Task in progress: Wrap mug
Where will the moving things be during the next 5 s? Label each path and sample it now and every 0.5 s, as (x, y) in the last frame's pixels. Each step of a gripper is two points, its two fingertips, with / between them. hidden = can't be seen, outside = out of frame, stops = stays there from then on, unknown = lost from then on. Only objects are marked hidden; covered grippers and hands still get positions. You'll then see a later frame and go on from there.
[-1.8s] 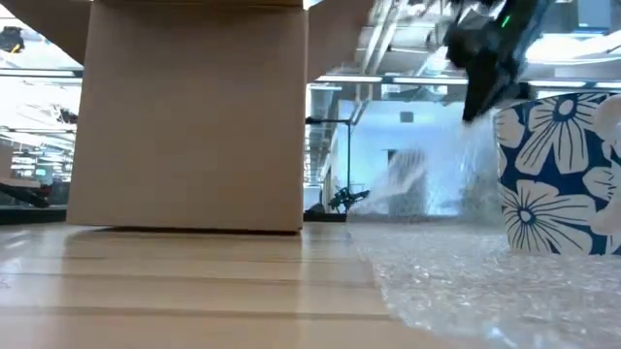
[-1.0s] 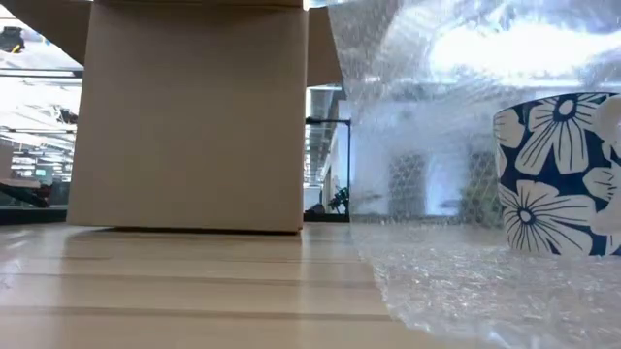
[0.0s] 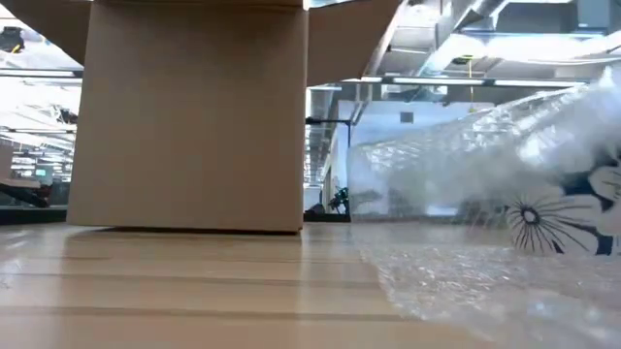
clear bubble wrap sheet: (501, 225) (501, 220) (501, 215) (505, 199) (503, 213) (506, 194) (507, 193) (509, 195) (509, 196) (509, 196) (512, 200)
black robot gripper: outside outside (525, 117)/(534, 114) (541, 114)/(551, 112) (553, 101)/(534, 109) (524, 150)/(534, 148) (538, 72)/(548, 70) (543, 116)/(552, 114) (559, 97)/(566, 95) (556, 98)/(564, 95) (567, 99)/(556, 90)

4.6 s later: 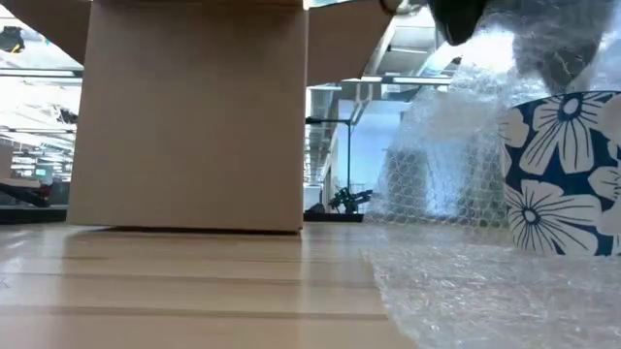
blue floral mug: (572, 174) (572, 175) (571, 176) (570, 177) (562, 180) stops
clear bubble wrap sheet: (509, 196) (513, 202) (516, 207) (519, 213) (524, 208) (525, 202) (526, 198) stops
black robot gripper: (555, 99)/(563, 96) (570, 100)/(554, 89) (584, 100)/(545, 81) (599, 101)/(537, 74) (588, 120)/(540, 82) (574, 127)/(545, 103) (568, 143)/(552, 133) (567, 123)/(553, 116) (566, 104)/(554, 98) (562, 108)/(552, 103) (552, 149)/(544, 143)

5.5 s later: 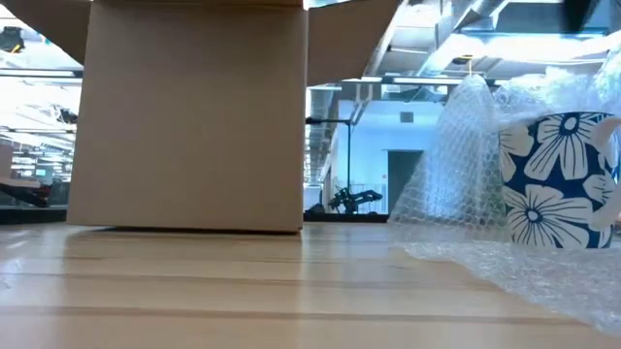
blue floral mug: (562, 180) (562, 180) (558, 179) (545, 180) (539, 181) (539, 181) (539, 181) (533, 181) (523, 181) (516, 181) (515, 181)
clear bubble wrap sheet: (524, 196) (524, 196) (523, 195) (519, 192) (516, 190) (516, 187) (516, 185) (513, 186) (508, 188) stops
black robot gripper: (572, 35)/(567, 27) outside (598, 97)/(606, 93) (581, 117)/(590, 113) (557, 125)/(569, 121) (535, 115)/(552, 112) (514, 106)/(536, 103) (501, 121)/(521, 118) (492, 152)/(509, 148) (488, 126)/(509, 120) (490, 107)/(514, 101)

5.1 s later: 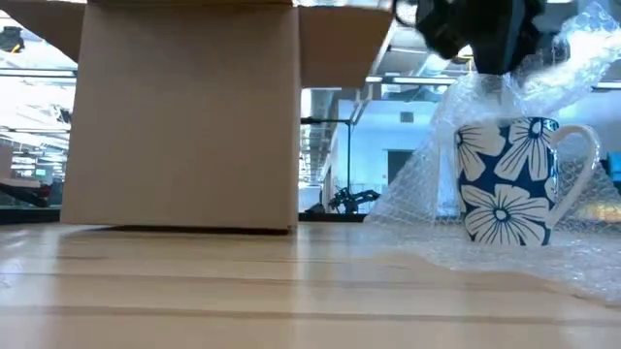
blue floral mug: (515, 181) (502, 181) (494, 181) (492, 181) (485, 181) (480, 181) (478, 181) (472, 181) stops
clear bubble wrap sheet: (506, 184) (494, 185) (485, 180) (481, 183) (476, 192) (473, 197) (471, 198) (468, 200) stops
open cardboard box: (186, 112) (175, 113) (172, 113) stops
black robot gripper: (490, 105)/(514, 99) (474, 138)/(491, 133) (512, 61)/(531, 57) (517, 69)/(533, 65) (489, 106)/(506, 99) (483, 114)/(502, 105) (476, 111)/(496, 100) (442, 93)/(466, 76) (467, 101)/(490, 84) (462, 123)/(484, 112) (484, 35)/(512, 19)

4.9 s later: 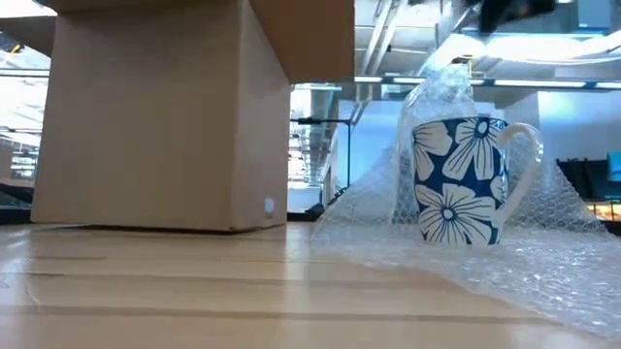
blue floral mug: (467, 181) (467, 181) (467, 181) (467, 181) (467, 181) (467, 181) (464, 181) (457, 181) (449, 181) (435, 181) (432, 181)
clear bubble wrap sheet: (465, 203) (465, 203) (465, 202) (467, 201) (475, 191) (485, 165) (484, 147) (472, 152) (460, 157) (451, 162) (452, 164)
black robot gripper: (484, 35)/(512, 19) outside outside outside outside outside (570, 65)/(580, 60) (512, 70)/(522, 65) (453, 74)/(463, 70) (429, 105)/(439, 101) (433, 153)/(443, 149)

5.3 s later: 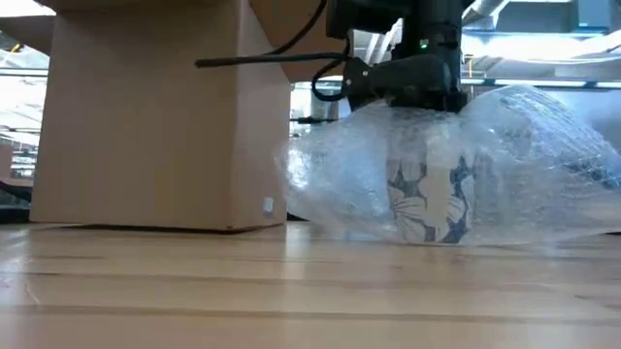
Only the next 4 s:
blue floral mug: (431, 181) (493, 178) (556, 174) stops
clear bubble wrap sheet: (448, 168) (464, 161) (480, 155) (480, 157) (480, 147) (344, 150) (408, 199) (439, 204) (421, 143)
black robot gripper: (425, 170)/(435, 166) (483, 153)/(493, 149) (541, 136)/(551, 132) (529, 160)/(539, 156) outside outside outside outside outside

